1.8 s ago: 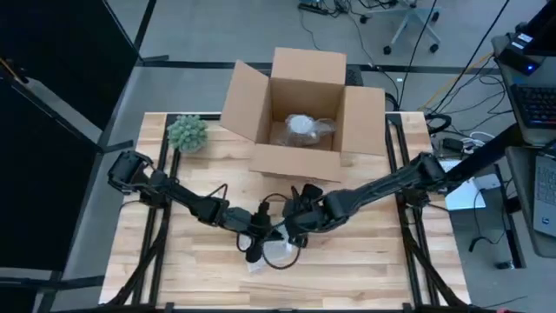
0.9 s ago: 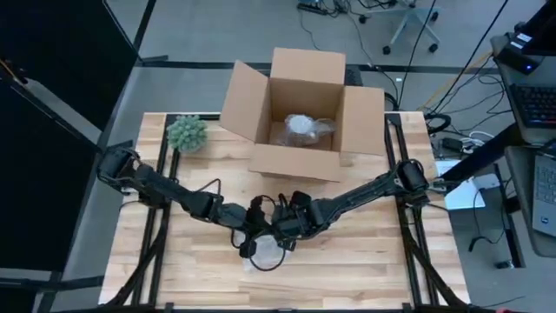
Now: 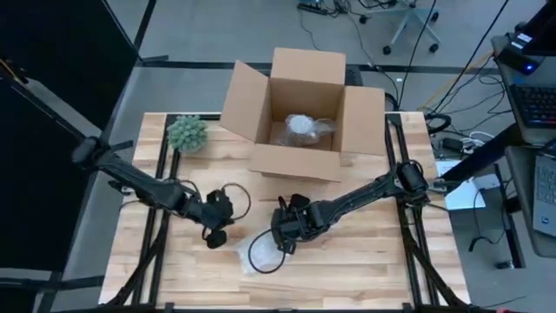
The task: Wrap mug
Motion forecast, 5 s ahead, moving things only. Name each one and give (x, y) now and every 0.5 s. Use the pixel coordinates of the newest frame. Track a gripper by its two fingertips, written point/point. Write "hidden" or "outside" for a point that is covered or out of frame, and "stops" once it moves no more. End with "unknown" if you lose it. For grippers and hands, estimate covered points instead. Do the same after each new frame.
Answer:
white mug: (268, 249) (268, 249) (270, 249) (272, 248) (272, 247) (273, 246) (274, 244) (275, 243) stops
bubble wrap sheet: (261, 250) (265, 250) (267, 247) (271, 244) (272, 243) (273, 241) (275, 239) (276, 237) (281, 234) stops
left gripper: (234, 223)/(235, 221) (253, 243)/(254, 240) (268, 233)/(269, 231) (274, 228)/(275, 226) (276, 228)/(276, 225) (277, 228)/(278, 225) (279, 228)/(280, 226) stops
right gripper: (274, 241)/(272, 238) (274, 241)/(272, 238) (273, 241)/(271, 238) (277, 232)/(275, 229) (276, 232)/(274, 230) (273, 237)/(272, 234) (273, 238)/(271, 235) (273, 239)/(271, 237) (288, 222)/(288, 219) (310, 238)/(309, 236) (297, 238)/(296, 236)

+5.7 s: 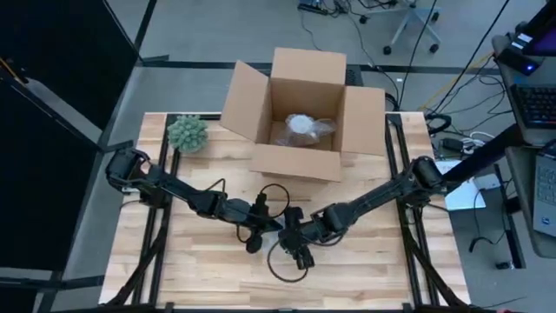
right gripper: (279, 238)/(278, 236) (277, 236)/(277, 233) (276, 234)/(275, 231) (274, 231)/(273, 228) (272, 228)/(271, 226) (275, 228)/(274, 226) (279, 224)/(278, 221) (280, 220)/(279, 217) (275, 226)/(275, 223) (281, 225)/(280, 223) (286, 224)/(286, 222)

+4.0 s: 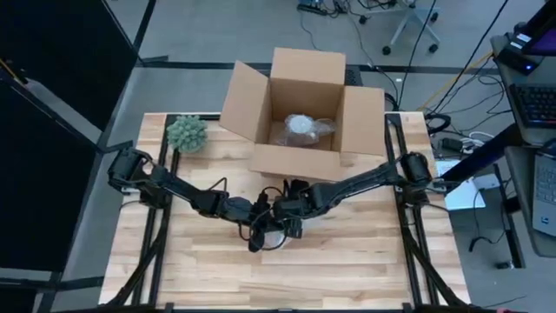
left gripper: (284, 230)/(285, 227) (284, 230)/(285, 227) (285, 230)/(286, 227) (285, 229)/(286, 226) (285, 229)/(286, 226) (285, 229)/(286, 226) (285, 229)/(286, 226) (285, 229)/(286, 226) (285, 229)/(286, 226) (283, 230)/(284, 227) (279, 219)/(279, 217)
right gripper: (275, 226)/(275, 223) (281, 225)/(280, 223) (286, 224)/(286, 222) (277, 230)/(276, 227) (284, 217)/(283, 215) (309, 231)/(308, 229) (313, 231)/(312, 228) (311, 226)/(310, 223) (297, 225)/(296, 222) (283, 226)/(282, 223) (281, 226)/(281, 223)

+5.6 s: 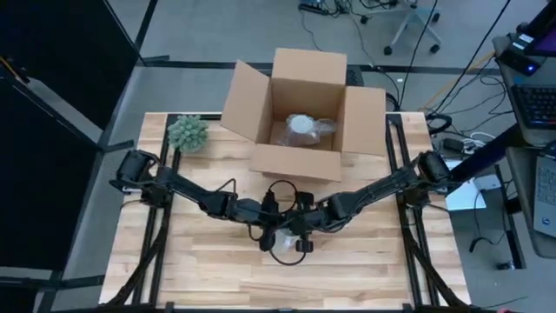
white mug: (284, 237) (284, 237) (285, 235) (286, 234) (287, 234) (295, 236) (305, 239) (307, 241) (308, 243) (308, 247) (308, 248)
bubble wrap sheet: (287, 231) (287, 231) (287, 230) (288, 229) (289, 228) (297, 231) (309, 235) (311, 237) (312, 239) (309, 243) (309, 245)
left gripper: (294, 225)/(295, 223) (294, 225)/(295, 223) (294, 225)/(295, 223) (293, 226)/(294, 223) (293, 226)/(294, 223) (291, 226)/(292, 223) (289, 226)/(290, 223) (294, 227)/(295, 224) (300, 229)/(301, 226) (313, 233)/(314, 230) (314, 237)/(315, 234)
right gripper: (284, 226)/(283, 223) (287, 223)/(286, 221) (285, 234)/(284, 231) (283, 238)/(282, 235) (283, 229)/(282, 226) (278, 222)/(277, 219) (282, 230)/(281, 227) (304, 245)/(302, 242) (321, 256)/(319, 251) (315, 247)/(313, 243) (322, 251)/(318, 246)

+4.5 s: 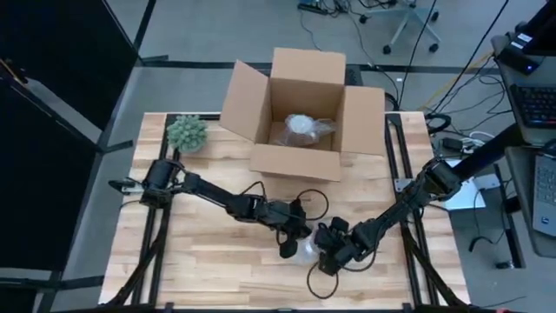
white mug: (308, 247) (308, 248) (308, 249) (308, 250) (308, 249) (310, 248) (311, 248) (317, 242) (323, 197) (320, 102) (301, 111)
bubble wrap sheet: (309, 243) (309, 245) (309, 246) (308, 247) (309, 246) (311, 243) (312, 244) (318, 246) (320, 199) (315, 103) (298, 114)
left gripper: (313, 233)/(314, 230) (314, 237)/(315, 234) (315, 241)/(315, 238) (315, 244)/(316, 241) (316, 242)/(316, 239) (316, 240)/(317, 237) (313, 240)/(314, 237) (291, 238)/(291, 235) (256, 227)/(257, 224) (254, 220)/(254, 217) (254, 219)/(254, 216)
right gripper: (315, 247)/(313, 243) (322, 251)/(318, 246) (328, 255)/(323, 249) (331, 259)/(327, 251) (322, 261)/(327, 245) (321, 249)/(326, 231) (325, 256)/(324, 240) (335, 252)/(332, 240) (341, 207)/(337, 192) (335, 122)/(337, 107) (308, 122)/(310, 109)

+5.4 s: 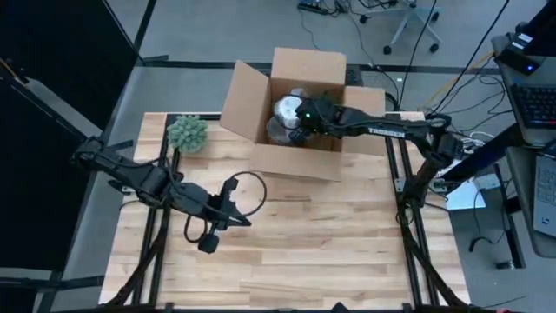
left gripper: (251, 226)/(252, 223) (249, 230)/(249, 227) (249, 230)/(249, 227) (249, 218)/(249, 215) (245, 206)/(245, 203) (243, 202)/(243, 199) (243, 197)/(243, 194) (240, 189)/(240, 186) (236, 189)/(236, 186) (229, 187)/(229, 184) (222, 183)/(222, 181)
right gripper: (292, 122)/(295, 109) (289, 132)/(295, 110) (292, 124)/(296, 103) (324, 138)/(327, 125) (344, 181)/(343, 175) (341, 191)/(341, 189) (341, 188)/(341, 186) (345, 180)/(345, 177) stops

